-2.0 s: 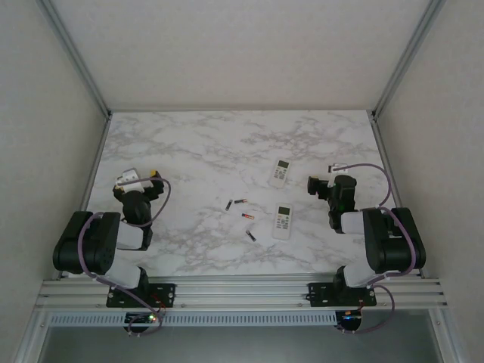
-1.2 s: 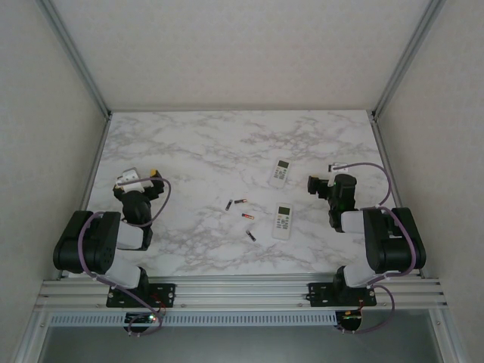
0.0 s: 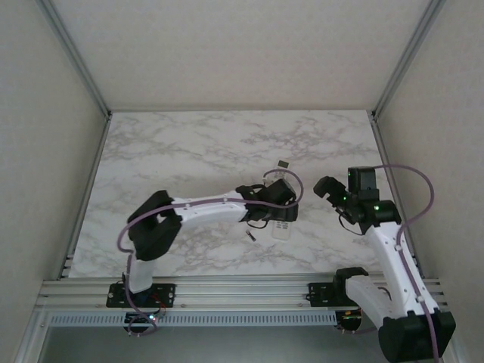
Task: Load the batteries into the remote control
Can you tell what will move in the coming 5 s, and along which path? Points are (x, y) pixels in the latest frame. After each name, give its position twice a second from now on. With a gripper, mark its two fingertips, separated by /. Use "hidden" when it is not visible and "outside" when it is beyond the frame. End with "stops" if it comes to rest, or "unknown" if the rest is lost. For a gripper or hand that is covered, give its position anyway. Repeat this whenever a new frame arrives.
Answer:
white remote control: (282, 222) (282, 222) (270, 212) (273, 166) (276, 147) (270, 147) (263, 153) (259, 153) (256, 147) (255, 141) (252, 141)
robot's left gripper: (264, 207)/(291, 209) (274, 209)/(293, 212) (268, 199)/(280, 199) (273, 136)/(275, 134) (276, 132)/(276, 129) (245, 127)/(259, 118) (258, 154)/(263, 150) (257, 151)/(258, 149) (250, 139)/(251, 137) (249, 136)/(251, 134) (244, 137)/(245, 135)
robot's right gripper: (321, 188)/(342, 206) (327, 191)/(348, 210) (323, 178)/(342, 196) (274, 159)/(281, 164) (266, 159)/(269, 161) (270, 163)/(281, 157) (261, 175)/(271, 166) (256, 171)/(277, 156) (273, 146)/(285, 158) (265, 147)/(267, 152) (264, 152)/(267, 157)

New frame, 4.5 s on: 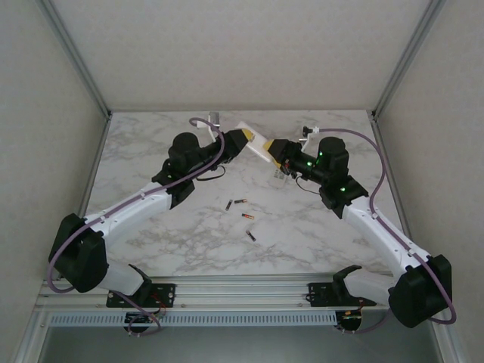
white remote control: (255, 141) (252, 141) (249, 140) (247, 140) (248, 144) (247, 144) (239, 138) (248, 159) (227, 186) (207, 214) (217, 230)
white battery cover: (268, 154) (265, 153) (263, 152) (260, 150) (262, 154) (266, 161) (279, 179) (294, 205) (300, 216) stops
robot's left gripper: (250, 136)/(251, 134) (244, 137)/(245, 135) (242, 138)/(243, 136) (239, 134)/(239, 133) (242, 137)/(242, 135) (241, 141)/(241, 139) (227, 128)/(226, 126) (246, 156)/(248, 154) (217, 170)/(218, 168) (198, 218)/(199, 215) (207, 233)/(211, 224)
robot's right gripper: (265, 147)/(267, 152) (264, 152)/(267, 157) (266, 155)/(267, 157) (263, 153)/(270, 163) (257, 146)/(262, 154) (263, 154)/(264, 156) (277, 166)/(278, 167) (293, 206)/(294, 207) (308, 206)/(315, 220) (280, 184)/(293, 195) (281, 188)/(294, 199)

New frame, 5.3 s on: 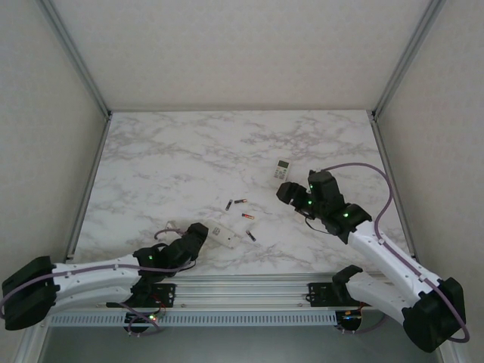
robot's left gripper: (198, 239)/(204, 227) (196, 203)/(212, 197) (198, 216)/(217, 216) (200, 221)/(212, 221) (199, 220)/(214, 220) (198, 224)/(213, 224) (195, 217)/(214, 215) (185, 216)/(211, 211) (187, 219)/(213, 214) (193, 219)/(217, 213) (193, 221)/(217, 215)
robot's right gripper: (280, 191)/(294, 201) (250, 216)/(266, 215) (257, 216)/(274, 216) (259, 217)/(276, 216) (259, 218)/(276, 217) (257, 220)/(275, 219) (249, 216)/(265, 211) (245, 219)/(254, 214) (250, 217)/(252, 216) (241, 226)/(242, 226) (238, 234)/(239, 234)

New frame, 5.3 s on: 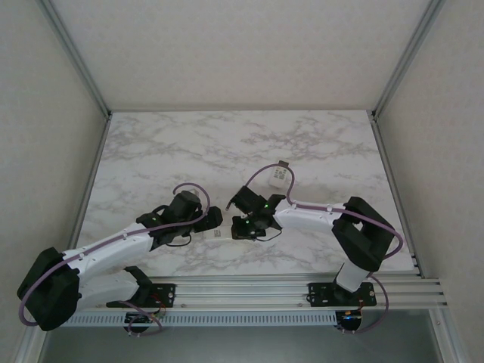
robot's left gripper: (193, 221)/(217, 215) (192, 225)/(216, 219) (195, 237)/(213, 231) (196, 237)/(211, 233) (196, 237)/(210, 233) (195, 236)/(212, 231) (203, 229)/(229, 231) (194, 235)/(220, 241) (191, 232)/(217, 238) (184, 221)/(210, 216) (188, 228)/(210, 219)
robot's right gripper: (236, 236)/(238, 236) (235, 237)/(238, 236) (236, 236)/(239, 236) (235, 236)/(238, 236) (233, 230)/(234, 230) (235, 218)/(239, 217) (253, 232)/(261, 229) (249, 236)/(256, 234) (252, 234)/(255, 233) (240, 221)/(242, 220) (236, 224)/(239, 224)

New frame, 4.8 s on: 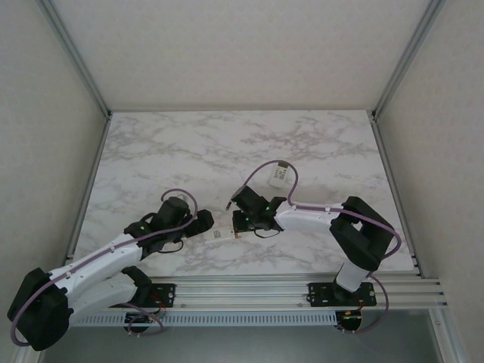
robot's left gripper: (186, 227)/(208, 218) (187, 228)/(210, 219) (187, 229)/(209, 220) (192, 234)/(209, 227) stops
robot's right gripper: (237, 223)/(239, 223) (235, 226)/(238, 225) (238, 228)/(243, 228) (234, 221)/(238, 221) (236, 224)/(239, 223) (238, 223)/(241, 223) (237, 220)/(240, 220) (237, 222)/(239, 222) (238, 226)/(240, 226) (240, 231)/(244, 230) (238, 236)/(241, 235)

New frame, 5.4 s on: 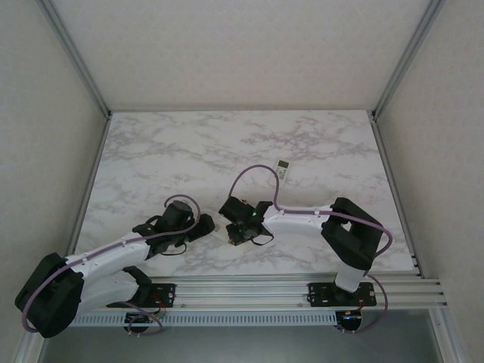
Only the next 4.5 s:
robot's left gripper: (189, 233)/(209, 223) (188, 233)/(209, 222) (185, 231)/(206, 220) (181, 222)/(203, 212) (181, 222)/(204, 212) (182, 223)/(205, 213) (182, 219)/(204, 210) (169, 210)/(189, 196) (168, 212)/(188, 197) (169, 214)/(189, 200)
robot's right gripper: (236, 235)/(239, 234) (232, 230)/(234, 229) (267, 206)/(276, 207) (287, 205)/(312, 206) (284, 213)/(306, 213) (284, 222)/(300, 220) (274, 223)/(287, 220) (236, 230)/(247, 221) (229, 239)/(239, 229) (230, 241)/(240, 228)

